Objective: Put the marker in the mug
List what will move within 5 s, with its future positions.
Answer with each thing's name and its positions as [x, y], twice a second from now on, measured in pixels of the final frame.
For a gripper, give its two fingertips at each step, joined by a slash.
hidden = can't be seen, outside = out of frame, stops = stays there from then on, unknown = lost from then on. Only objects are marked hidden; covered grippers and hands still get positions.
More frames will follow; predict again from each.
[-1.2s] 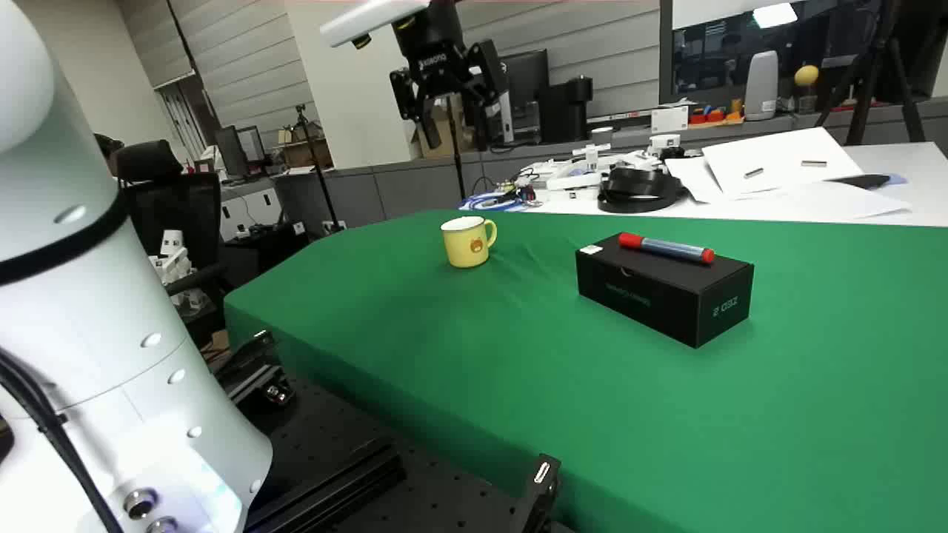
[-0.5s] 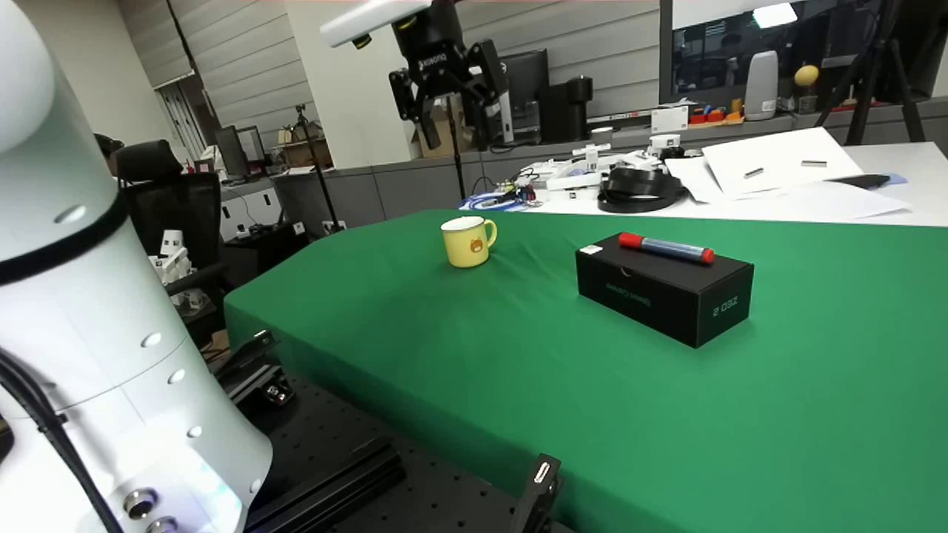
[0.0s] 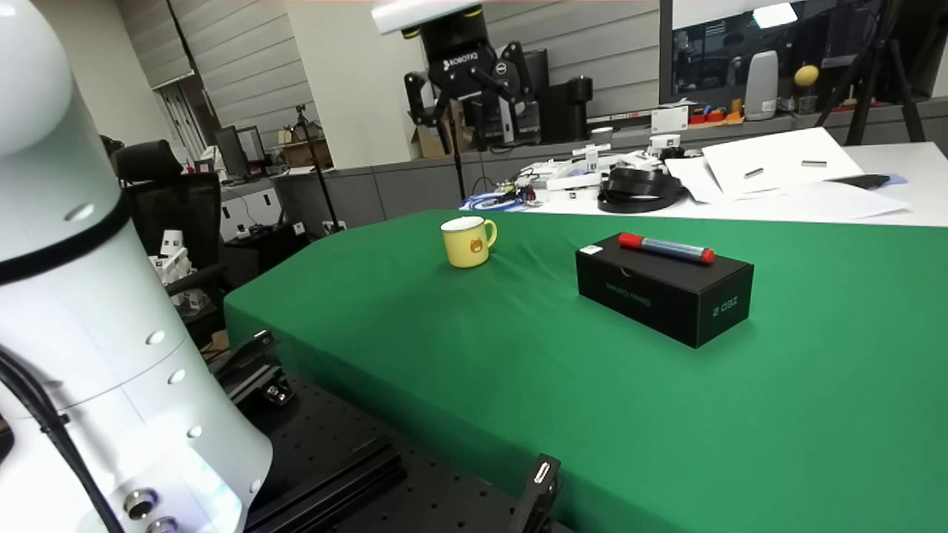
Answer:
red-capped marker: [667, 247] [667, 247] [667, 247] [667, 247] [667, 247] [667, 247] [667, 247] [671, 246] [674, 245] [672, 234] [640, 202]
gripper: [516, 133]/[454, 150] [553, 150]/[500, 170] [603, 154]/[564, 174] [628, 158]/[590, 177] [627, 162]/[591, 182] [641, 183]/[607, 205] [658, 201]/[623, 223] [660, 218]/[625, 239] [653, 234]/[634, 246] [654, 232]/[645, 236] [630, 195]/[621, 199]

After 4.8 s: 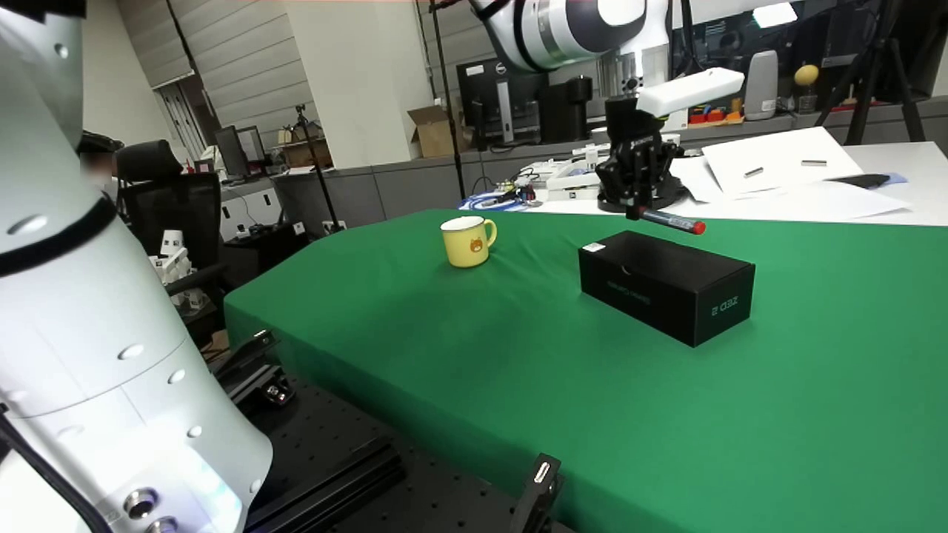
red-capped marker: [664, 219] [605, 177] [550, 160] [514, 161] [491, 173] [468, 184] [463, 198] [463, 213] [461, 227] stops
gripper: [645, 213]/[635, 217] [591, 171]/[582, 176] [525, 153]/[519, 157] [499, 131]/[493, 135] [474, 143]/[467, 146] [453, 167]/[447, 169] [448, 180]/[442, 181] [450, 191]/[444, 192] [450, 200]/[442, 201] [461, 169]/[442, 174] [463, 157]/[439, 162]

